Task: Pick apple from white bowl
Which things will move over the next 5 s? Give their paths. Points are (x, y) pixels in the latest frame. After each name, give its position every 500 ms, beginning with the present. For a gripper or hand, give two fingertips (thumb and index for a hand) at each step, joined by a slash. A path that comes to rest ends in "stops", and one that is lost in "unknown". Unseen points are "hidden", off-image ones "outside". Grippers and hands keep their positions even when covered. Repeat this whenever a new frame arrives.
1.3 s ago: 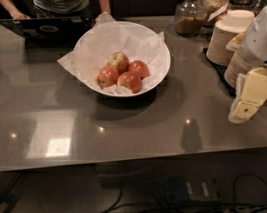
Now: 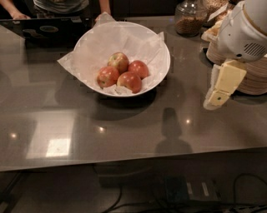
robot gripper: (208, 107)/(202, 37) (198, 106)/(191, 39) (188, 104)/(184, 40) (175, 97)/(172, 34) (166, 89)/(163, 33) (158, 81)/(155, 35) (151, 74)/(146, 37) (147, 73)/(144, 38) (143, 74)/(140, 41) (140, 76)/(136, 45) (140, 80)/(135, 49)
human hand on the left: (30, 18)/(26, 22) (30, 18)/(26, 22) (30, 18)/(26, 22) (30, 18)/(26, 22) (30, 18)/(26, 22) (30, 18)/(26, 22) (30, 18)/(26, 22) (30, 18)/(26, 22) (41, 16)/(41, 19) (54, 15)/(59, 16) (58, 15)/(63, 17)

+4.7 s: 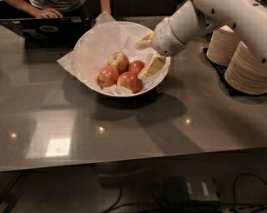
deep red apple: (139, 70) (137, 70) (136, 70) (136, 70) (136, 70) (136, 69) (135, 68) (135, 67) (136, 64) (137, 60) (141, 58)
yellow-green apple: (118, 63) (119, 63) (119, 62) (119, 62) (119, 61) (119, 61) (120, 62) (121, 63) (125, 64) stops
light red apple: (108, 77) (106, 75) (104, 73) (104, 73) (103, 73) (103, 72) (103, 73) (104, 73) (107, 74) stops
red and yellow apple: (129, 82) (127, 83) (123, 82) (122, 82) (121, 82) (121, 82) (120, 83) (120, 83) (121, 82) stops
robot gripper: (140, 77)/(136, 46) (139, 81)/(134, 50) (138, 85)/(132, 55) (137, 86)/(131, 57) (136, 84)/(131, 58) (136, 82)/(131, 58) (135, 80)/(131, 56) (134, 78)/(130, 54) (135, 74)/(130, 50) (136, 71)/(131, 45) (139, 69)/(133, 43)
human hand on the left: (57, 15)/(62, 17) (57, 15)/(62, 17) (56, 15)/(61, 15) (58, 15)/(63, 16) (58, 15)/(64, 16) (56, 16)/(60, 17) (46, 17)/(46, 19) (36, 18)/(33, 21) (33, 18)/(29, 22) stops
human hand on the right: (96, 20)/(102, 24) (96, 21)/(101, 24) (96, 22)/(101, 24) (96, 21)/(100, 24) (95, 21)/(99, 24) (95, 21)/(99, 24) (95, 21)/(99, 24) (95, 21)/(99, 24) (96, 21)/(99, 24) (95, 21)/(98, 24) (93, 20)/(96, 24)

